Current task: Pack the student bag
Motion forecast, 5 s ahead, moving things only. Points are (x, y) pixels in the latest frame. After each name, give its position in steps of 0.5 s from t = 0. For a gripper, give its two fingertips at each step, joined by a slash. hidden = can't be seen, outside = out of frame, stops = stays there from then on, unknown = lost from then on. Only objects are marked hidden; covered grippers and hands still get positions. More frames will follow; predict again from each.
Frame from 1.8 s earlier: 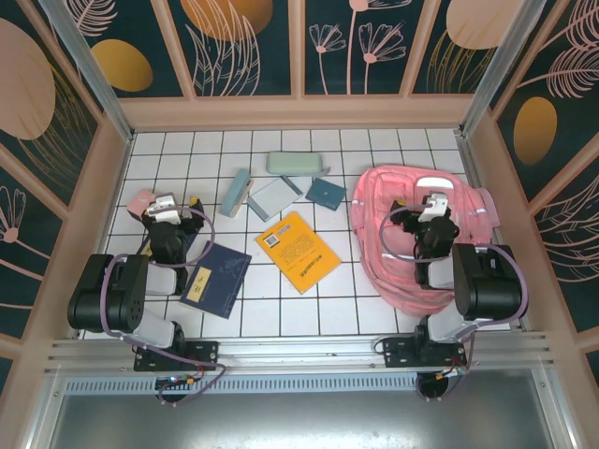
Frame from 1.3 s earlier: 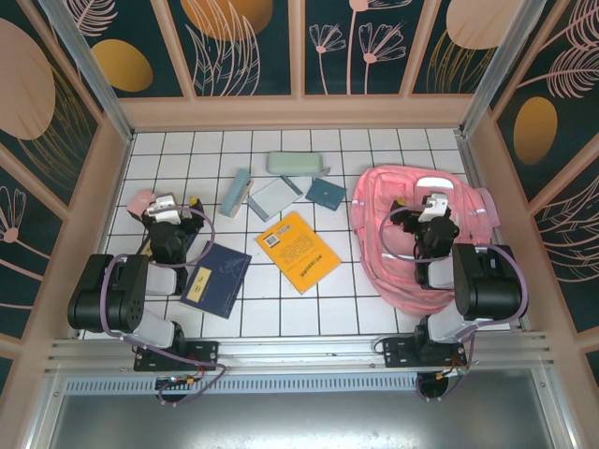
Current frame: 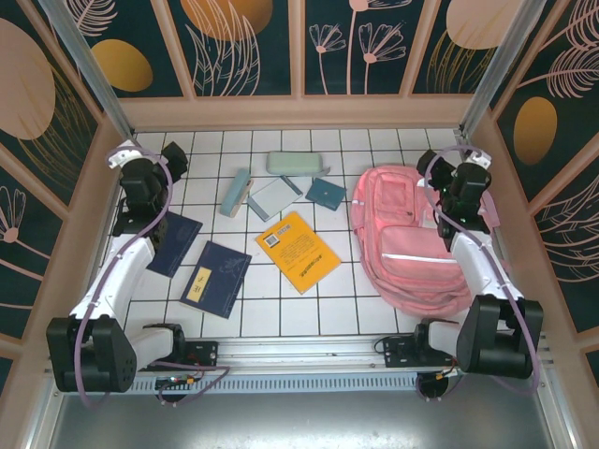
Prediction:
pink backpack: (421, 238) (393, 220) (364, 203) (355, 197) (357, 200) (360, 203) (347, 199) (348, 199) (349, 197) stops
yellow book: (298, 252) (284, 245) (270, 239) (260, 235) (255, 233) (249, 230) (235, 221) stops
mint green pencil case: (295, 163) (282, 159) (270, 156) (264, 154) (263, 154) (262, 153) (262, 152) (262, 150) stops
small teal wallet: (326, 194) (309, 187) (292, 180) (285, 177) (285, 177) (285, 178) (282, 171) (282, 170) (281, 168) stops
light gray calculator: (275, 197) (263, 193) (250, 190) (242, 188) (235, 188) (229, 188) (224, 186) stops
slim blue-gray case: (236, 193) (228, 188) (221, 183) (215, 179) (210, 175) (205, 171) stops
robot's left gripper: (140, 167)/(169, 148) (167, 194)/(190, 176) (193, 198)/(215, 184) (249, 206)/(267, 197) (282, 187)/(290, 184) (299, 171)/(307, 168) (284, 153)/(301, 148) (272, 207)/(287, 200) (281, 245)/(295, 239) (271, 225)/(282, 221) (294, 234)/(309, 232)
robot's right gripper: (432, 154)/(458, 172) (391, 223)/(415, 241) (338, 195)/(362, 210) (320, 182)/(346, 194) (365, 215)/(377, 219) (335, 240)/(346, 242) (303, 227)/(315, 230) (337, 216)/(356, 221) (393, 224)/(413, 239) (382, 240)/(389, 247) (378, 231)/(388, 243)

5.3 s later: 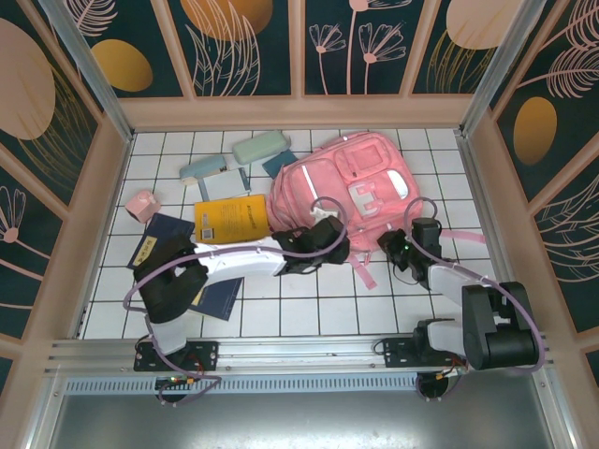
robot's left gripper: (331, 244)/(343, 245) (355, 256)/(362, 258) (361, 259)/(365, 260) (360, 259)/(365, 261) (364, 256)/(369, 257) (365, 258)/(370, 260) (362, 259)/(371, 261) (360, 259)/(364, 260) (360, 259)/(370, 261) stops

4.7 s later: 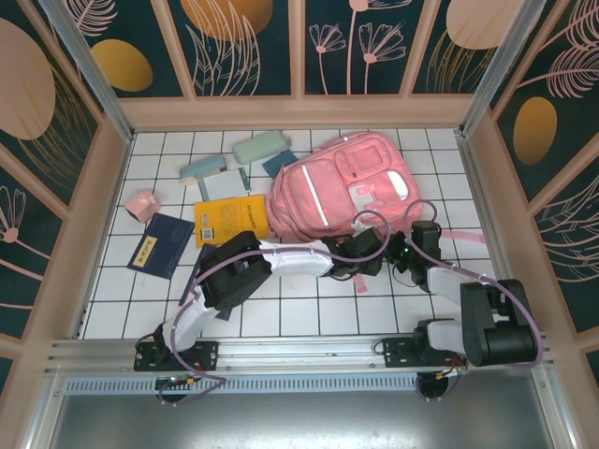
pink backpack: (344, 194) (344, 194) (345, 193) (345, 193) (348, 193) (351, 190) (358, 193) (361, 197) (368, 194) (377, 189) (369, 189)
robot's left gripper: (364, 258)/(375, 260) (362, 257)/(370, 259) (365, 257)/(369, 258) (360, 257)/(361, 257) (324, 257)/(324, 257) (309, 249)/(309, 249) (348, 252)/(348, 252) (354, 261)/(355, 261) (346, 257)/(346, 257) (305, 229)/(305, 229) (307, 230)/(308, 230)
robot's right gripper: (380, 242)/(380, 243) (380, 243)/(380, 243) (381, 242)/(381, 242) (382, 241)/(382, 242) (386, 241)/(386, 242) (395, 228)/(396, 228) (406, 207)/(414, 221) (375, 246)/(381, 259) (383, 248)/(383, 249) (397, 239)/(397, 239) (399, 230)/(399, 230)

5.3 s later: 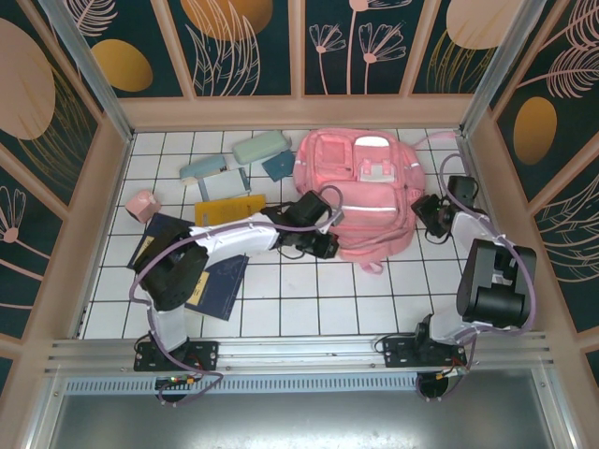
pink backpack: (358, 193) (363, 196) (363, 197) (363, 198) (362, 197) (368, 196) (372, 198) (376, 196) (377, 197) (371, 198) (363, 198)
robot's left gripper: (334, 250)/(334, 250) (362, 254)/(362, 254) (361, 255)/(361, 255) (360, 257)/(360, 257) (353, 259)/(353, 259) (321, 232)/(322, 232) (309, 226)/(309, 226) (309, 207)/(309, 207) (308, 191)/(309, 191) (311, 174)/(311, 174) (300, 167)/(318, 169)
robot's right gripper: (416, 209)/(425, 220) (399, 224)/(409, 237) (378, 243)/(387, 257) (379, 250)/(387, 265) (381, 255)/(381, 256) (397, 250)/(397, 251) (403, 255)/(404, 255) (414, 249)/(414, 250) (377, 253)/(377, 253) (320, 246)/(320, 246) (296, 230)/(305, 233)

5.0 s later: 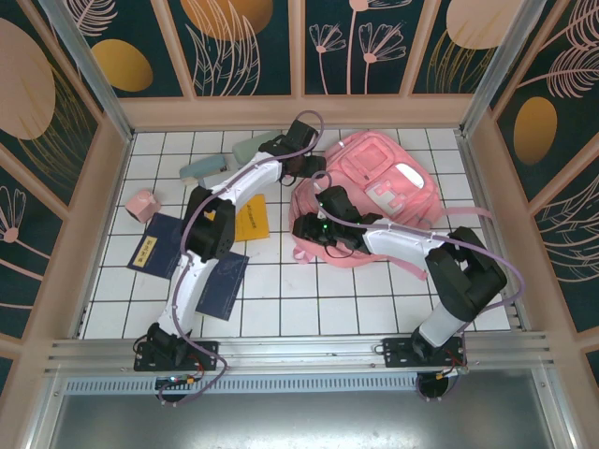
navy notebook with yellow label: (213, 282) (213, 282) (213, 282) (213, 282) (220, 281) (243, 281) (239, 292) (250, 280) (261, 268) (269, 263) (270, 263)
robot's left gripper: (300, 167)/(318, 169) (255, 164)/(287, 161) (195, 217)/(225, 203) (187, 272)/(212, 252) (193, 275)/(210, 253) (217, 268)/(233, 245) (214, 275)/(233, 253) (213, 275)/(233, 255) (216, 276)/(233, 259) (233, 276)/(246, 264) (233, 269)/(246, 258)
robot's right gripper: (296, 230)/(306, 233) (313, 218)/(330, 218) (295, 217)/(315, 216) (262, 246)/(272, 243) (255, 260)/(262, 258) (266, 245)/(270, 244) (266, 266)/(270, 264) (262, 279)/(264, 278) (268, 239)/(272, 237) (281, 247)/(289, 246) (279, 251)/(288, 250)

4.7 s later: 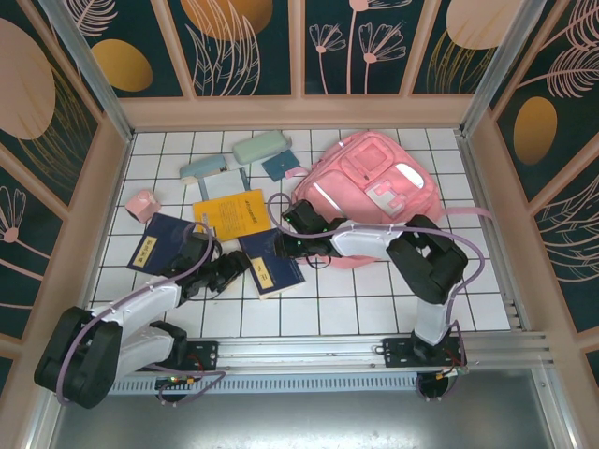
navy notebook with yellow label: (271, 263) (269, 263) (269, 263) (272, 262) (272, 262) (272, 262) (272, 262) (271, 262) (271, 256) (275, 234) (279, 211)
robot's left gripper: (236, 276)/(249, 264) (236, 268)/(249, 257) (237, 276)/(242, 272) (234, 274)/(242, 269) (235, 265)/(250, 253) (243, 269)/(250, 266) (247, 268)/(251, 266) (247, 268)/(251, 265) (248, 268)/(253, 265) (244, 241)/(256, 231) (260, 223)/(269, 210)
robot's right gripper: (280, 249)/(289, 248) (277, 251)/(286, 250) (277, 250)/(288, 249) (283, 249)/(294, 248) (283, 246)/(295, 245) (281, 251)/(293, 249) (280, 251)/(290, 250) (279, 250)/(286, 251) (272, 260)/(274, 260) (287, 232)/(290, 232) (285, 207)/(286, 207)

